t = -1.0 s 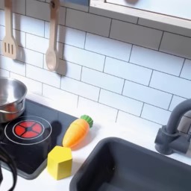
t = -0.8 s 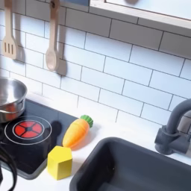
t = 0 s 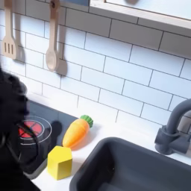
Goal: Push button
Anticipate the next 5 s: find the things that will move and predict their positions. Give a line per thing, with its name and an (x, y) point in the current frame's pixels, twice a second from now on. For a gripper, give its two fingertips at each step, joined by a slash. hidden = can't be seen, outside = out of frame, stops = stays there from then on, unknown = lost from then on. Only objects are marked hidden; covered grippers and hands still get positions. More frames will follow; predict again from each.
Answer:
gripper: outside outside/(5, 178) outside (6, 94)/(6, 94) (11, 62)/(11, 62) (11, 35)/(11, 35) (6, 12)/(6, 12) outside outside outside outside

